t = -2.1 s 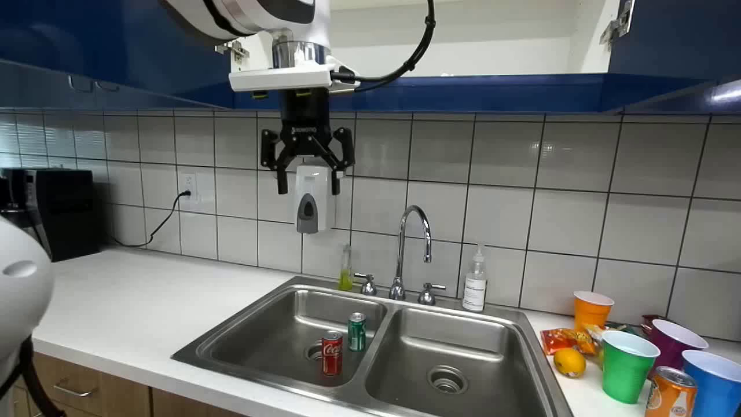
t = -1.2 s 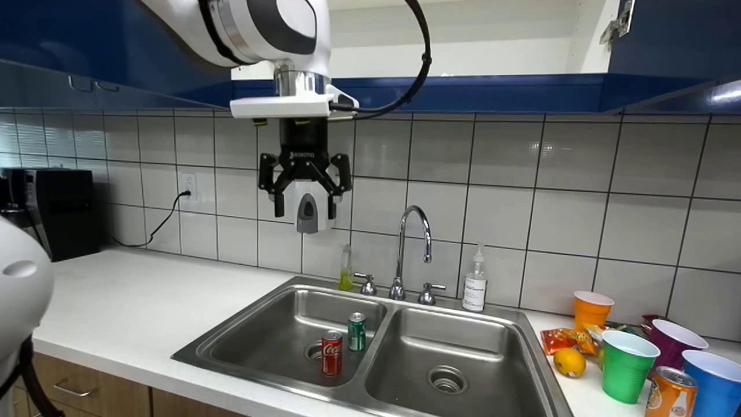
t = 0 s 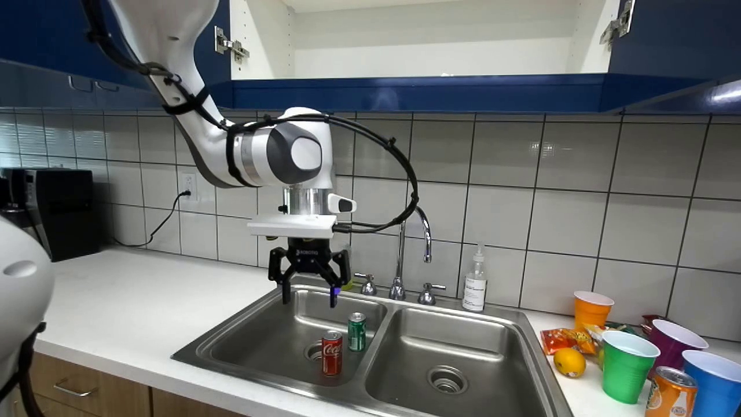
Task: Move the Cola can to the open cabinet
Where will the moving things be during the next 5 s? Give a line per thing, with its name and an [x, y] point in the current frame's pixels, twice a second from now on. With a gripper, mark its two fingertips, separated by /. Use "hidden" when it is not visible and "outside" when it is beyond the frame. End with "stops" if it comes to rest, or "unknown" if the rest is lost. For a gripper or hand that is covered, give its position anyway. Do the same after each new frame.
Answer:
gripper: [333, 305]/[289, 303] [330, 329]/[288, 327] [327, 350]/[287, 348] [331, 358]/[292, 357] [336, 356]/[299, 356] [337, 356]/[303, 356] [343, 354]/[310, 356] [342, 355]/[311, 357] [344, 354]/[313, 357] stops

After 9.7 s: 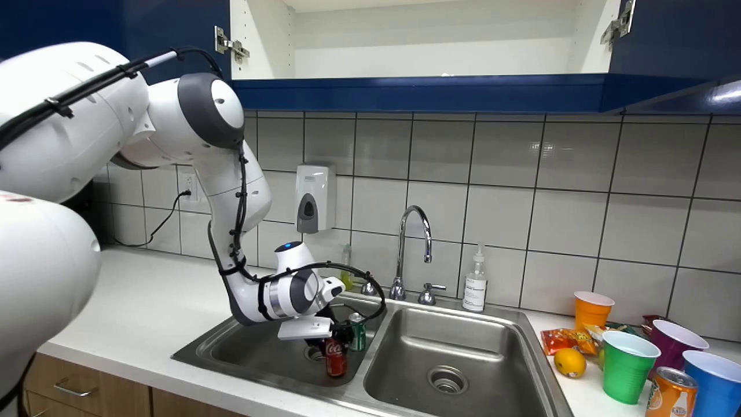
red Coca-Cola can: [335, 353] [336, 349] [336, 342] [336, 330] [335, 317] [330, 307] [321, 303] [308, 302] [293, 297] [279, 291] [275, 280]
gripper: [346, 351]/[326, 354] [348, 349]/[328, 352] [346, 343]/[326, 346] [347, 330]/[328, 332] [345, 316]/[325, 319] [342, 305]/[321, 307] [333, 303]/[311, 305] [322, 301]/[298, 303] [305, 299]/[280, 298] [293, 293]/[266, 291] [280, 287]/[252, 285]

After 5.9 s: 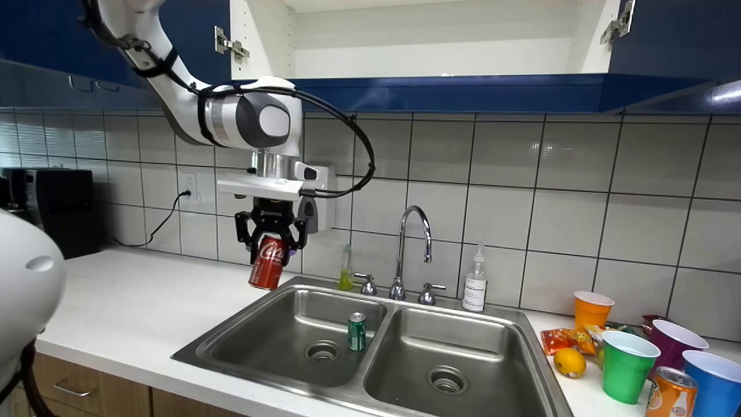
red Coca-Cola can: [269, 262] [270, 243] [271, 223] [268, 202] [272, 182] [280, 166] [288, 151] [287, 133] [285, 113] [290, 100] [291, 97]
gripper: [285, 266]/[256, 264] [290, 247]/[261, 244] [287, 228]/[257, 225] [285, 206]/[253, 204] [289, 187]/[258, 186] [301, 170]/[269, 170] [306, 156]/[276, 156] [305, 139]/[274, 140] [303, 118]/[271, 119] [309, 104]/[277, 104] [311, 104]/[279, 104]

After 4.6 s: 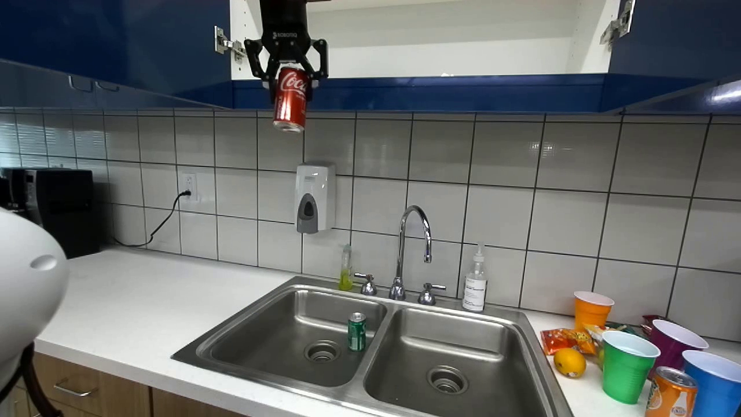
red Coca-Cola can: [291, 97] [292, 97] [292, 99] [292, 101] [294, 98] [298, 86] [302, 71] [306, 56] [309, 40] [311, 26] [313, 15]
gripper: [310, 104]/[278, 104] [311, 104]/[279, 104] [311, 104]/[279, 104] [311, 107]/[279, 107] [312, 105]/[281, 106] [317, 91]/[285, 93] [322, 76]/[290, 79] [325, 60]/[294, 64] [328, 43]/[298, 49] [330, 27]/[300, 34] [331, 16]/[302, 23]

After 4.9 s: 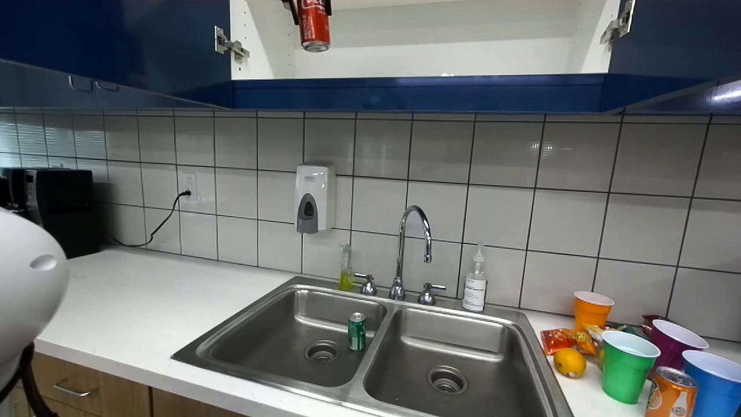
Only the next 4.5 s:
red Coca-Cola can: [313, 15] [316, 15] [320, 15] [328, 21] [338, 25] [348, 30] [356, 34] [364, 36] [369, 43] [373, 52]
gripper: [331, 17]/[301, 24] [333, 14]/[304, 21] [338, 17]/[309, 24] [345, 22]/[318, 30] [354, 25]/[328, 34] [364, 31]/[338, 39] [371, 34]/[347, 43] [379, 35]/[354, 45] [383, 43]/[359, 52] [387, 53]/[363, 62]

